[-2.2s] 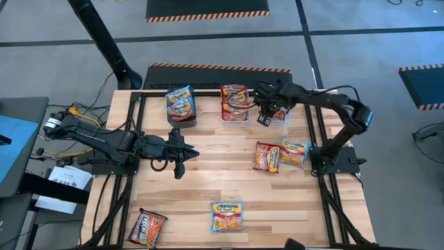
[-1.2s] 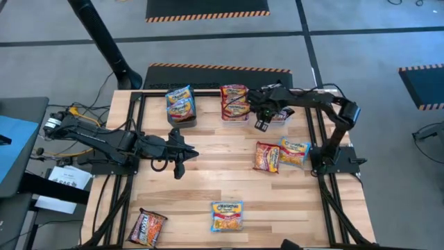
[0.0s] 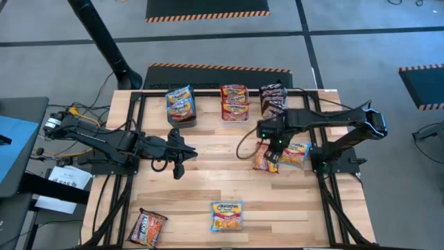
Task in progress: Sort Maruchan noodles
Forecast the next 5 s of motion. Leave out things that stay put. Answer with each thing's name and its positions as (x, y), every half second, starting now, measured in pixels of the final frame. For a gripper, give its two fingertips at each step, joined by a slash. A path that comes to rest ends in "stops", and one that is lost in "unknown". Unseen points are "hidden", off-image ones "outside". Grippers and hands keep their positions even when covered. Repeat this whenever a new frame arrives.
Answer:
red Maruchan noodle packet: (267, 157) (267, 157) (267, 157) (266, 157) (266, 157) (262, 150) (256, 142) (247, 127) (236, 107) stops
robot's right gripper: (273, 152)/(276, 147) (268, 161)/(276, 155) (267, 159)/(276, 155) (266, 160)/(275, 155) (266, 161)/(272, 157) (266, 159)/(267, 159) (262, 154)/(262, 154) (256, 127)/(256, 127) (243, 102)/(243, 102) (243, 102)/(243, 101) (239, 104)/(239, 104)

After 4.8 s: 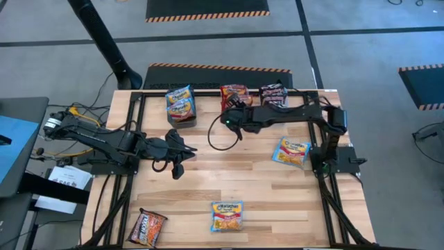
robot's right gripper: (239, 104)/(239, 104) (239, 105)/(239, 104) (240, 102)/(239, 100) (241, 105)/(241, 101) (240, 115)/(241, 112) (239, 119)/(239, 117) (236, 115)/(237, 112) (240, 114)/(241, 111) (240, 118)/(241, 116) (241, 117)/(243, 115) (247, 125)/(249, 123)

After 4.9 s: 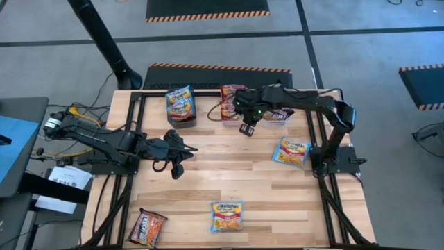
robot's left gripper: (194, 155)/(194, 155) (193, 155)/(193, 155) (194, 154)/(195, 159) (202, 155)/(202, 162) (206, 161)/(205, 168) (218, 176)/(216, 185) (223, 192)/(222, 200) (227, 194)/(226, 202) (234, 193)/(233, 201) (231, 199)/(231, 207) (229, 203)/(229, 211)
robot's right gripper: (246, 122)/(247, 119) (252, 143)/(253, 140) (255, 157)/(256, 154) (259, 159)/(260, 158) (261, 164)/(261, 162) stops

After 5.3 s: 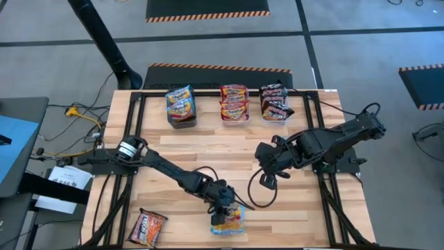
blue Maruchan noodle packet: (228, 219) (225, 211) (222, 203) (216, 187) (207, 160) (195, 136) (183, 112) (181, 109) (181, 111) stops
robot's left gripper: (227, 205)/(227, 213) (226, 207)/(226, 209) (224, 202)/(224, 202) (217, 183)/(217, 183) (208, 156)/(208, 156) (194, 122)/(194, 122) (181, 98)/(181, 98) (180, 99)/(180, 99) (184, 105)/(184, 105) (187, 110)/(187, 110) (185, 107)/(186, 111)

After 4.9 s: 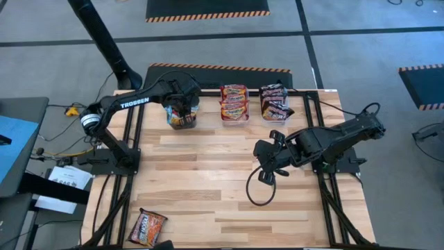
robot's left gripper: (186, 109)/(187, 111) (182, 100)/(184, 104) (179, 123)/(180, 126) (176, 114)/(178, 118) (173, 120)/(175, 124) (174, 115)/(176, 118) (171, 117)/(173, 121) (156, 118)/(160, 123) (164, 137)/(169, 140) (160, 162)/(164, 167) (147, 188)/(154, 192)

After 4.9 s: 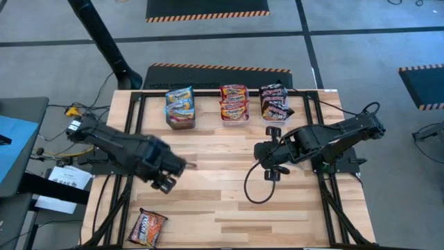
black and orange noodle packet: (147, 228) (147, 228) (147, 228) (147, 228) (147, 228) (146, 228) (148, 221) (153, 211) (169, 197) (178, 183) (182, 163)
robot's left gripper: (147, 182)/(154, 187) (148, 196)/(155, 199) (141, 207)/(149, 210) (143, 223)/(151, 226) (145, 229)/(153, 232) (146, 227)/(153, 230) (150, 227)/(151, 228) (156, 216)/(157, 216) (166, 203)/(166, 203) (175, 187)/(175, 187) (182, 165)/(182, 165)
robot's right gripper: (260, 157)/(260, 153) (260, 157)/(260, 153) (259, 158)/(259, 153) (258, 158)/(258, 153) (258, 158)/(259, 153) (258, 158)/(259, 154) (258, 158)/(259, 154) (257, 158)/(257, 154) (256, 158)/(257, 154) (263, 150)/(264, 146) (265, 143)/(266, 139)

